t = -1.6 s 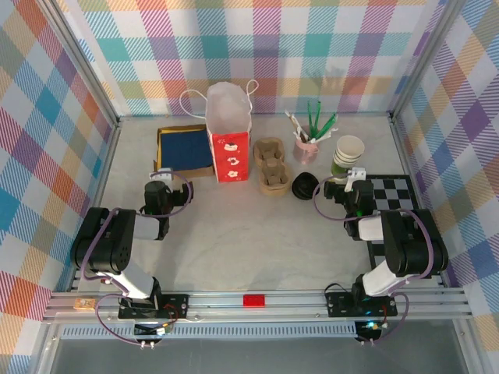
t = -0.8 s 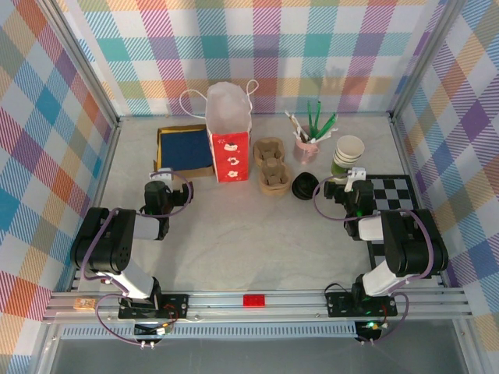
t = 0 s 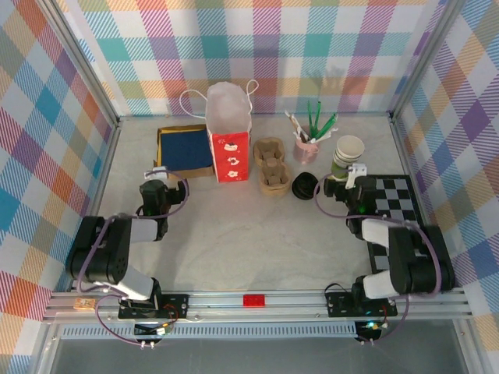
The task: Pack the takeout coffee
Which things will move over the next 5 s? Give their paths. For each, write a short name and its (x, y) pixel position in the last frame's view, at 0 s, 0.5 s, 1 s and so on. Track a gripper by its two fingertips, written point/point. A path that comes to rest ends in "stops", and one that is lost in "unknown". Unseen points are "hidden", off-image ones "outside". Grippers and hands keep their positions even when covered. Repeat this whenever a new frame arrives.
robot's left gripper: (155, 183)/(181, 180) (140, 165)/(168, 156) (145, 178)/(173, 168) (173, 197)/(198, 192) (191, 216)/(216, 215) stops
robot's right gripper: (331, 178)/(358, 178) (342, 177)/(369, 187) (330, 183)/(357, 189) (313, 172)/(340, 169) (322, 156)/(345, 153) (330, 152)/(347, 149) (330, 148)/(343, 146) (333, 150)/(343, 148) (337, 151)/(341, 150) (339, 151)/(341, 151) (343, 146)/(344, 146)

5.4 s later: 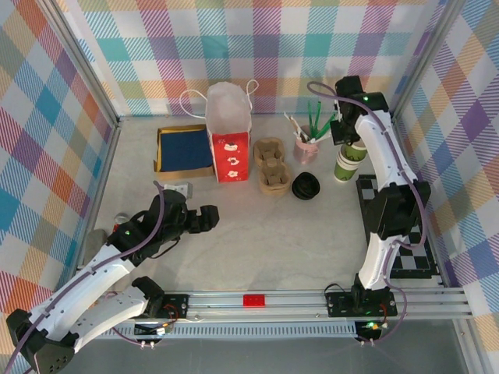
green paper cup: (357, 143) (346, 134) (306, 184) (283, 210) (270, 221) (266, 221) stops
robot's left gripper: (189, 213)/(214, 211) (182, 212)/(208, 211) (178, 215)/(204, 212) (178, 230)/(202, 222) (177, 231)/(200, 221) (176, 232)/(198, 222) (173, 233)/(196, 223) (171, 232)/(194, 222) (172, 231)/(195, 221) (176, 230)/(200, 220) (176, 230)/(200, 220)
robot's right gripper: (347, 138)/(348, 138) (335, 131)/(335, 131) (293, 178)/(293, 178) (272, 214)/(272, 214) (256, 218)/(256, 217) (254, 219)/(254, 219) (250, 220)/(255, 217) (242, 214)/(255, 207) (292, 192)/(313, 185) (308, 190)/(327, 187) (300, 189)/(314, 186)

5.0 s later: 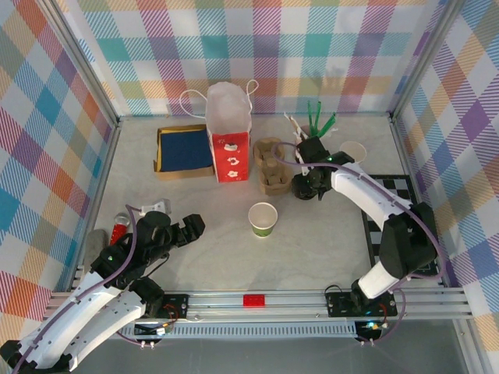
black plastic lid: (306, 185) (306, 185) (306, 185) (306, 185) (306, 185) (306, 185) (307, 183) (304, 170) (290, 146) (280, 136) (275, 133)
robot's left gripper: (176, 230)/(200, 220) (175, 229)/(199, 220) (173, 230)/(197, 221) (172, 230)/(196, 221) (171, 231)/(195, 221) (171, 231)/(195, 222) (171, 231)/(195, 222) (174, 228)/(198, 220) (200, 201)/(214, 193) (223, 168)/(226, 162) (246, 151)/(242, 146)
robot's right gripper: (300, 189)/(314, 186) (299, 192)/(310, 188) (298, 193)/(309, 189) (297, 189)/(306, 185) (297, 189)/(306, 185) (299, 188)/(304, 186) (301, 187)/(303, 186) (299, 172)/(302, 171) (285, 154)/(287, 152) (287, 144)/(286, 142) (285, 140)/(283, 139)

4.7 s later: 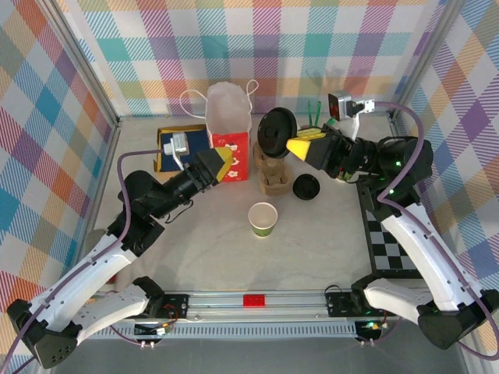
black plastic lid: (277, 132) (274, 133) (271, 133) (269, 134) (269, 137) (270, 135) (269, 131) stops
robot's left gripper: (232, 157)/(232, 151) (254, 152)/(250, 148) (256, 151)/(252, 147) (255, 149)/(250, 146) (255, 147)/(251, 144) (254, 148)/(248, 146) (263, 144)/(255, 141) (257, 142)/(246, 141) (256, 142)/(246, 141) (255, 140)/(246, 139) (253, 139)/(246, 138)
robot's right gripper: (289, 143)/(287, 141) (286, 141)/(283, 140) (285, 142)/(283, 141) (282, 142)/(280, 141) (280, 145)/(279, 144) (282, 139)/(280, 138) stops

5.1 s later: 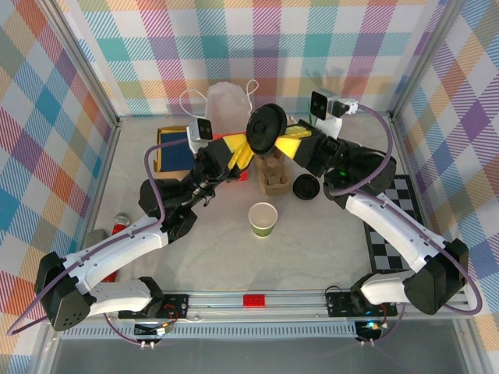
black plastic lid: (266, 129) (267, 129) (266, 129) (267, 131) (268, 134) (269, 146) (267, 176) (264, 207) (264, 212) stops
robot's left gripper: (253, 139)/(246, 138) (252, 138)/(246, 137) (251, 137)/(247, 137) (246, 138)/(244, 138) (249, 142)/(248, 141) (250, 145)/(250, 145) (250, 181)/(250, 181) (248, 207)/(248, 207) (248, 210)/(248, 209) stops
robot's right gripper: (278, 140)/(277, 139) (279, 141)/(278, 140) (278, 142)/(277, 141) (279, 148)/(276, 144) (278, 155)/(272, 145) (285, 163)/(282, 149) (306, 173)/(322, 168) (304, 183)/(324, 180) (301, 184)/(320, 181) stops

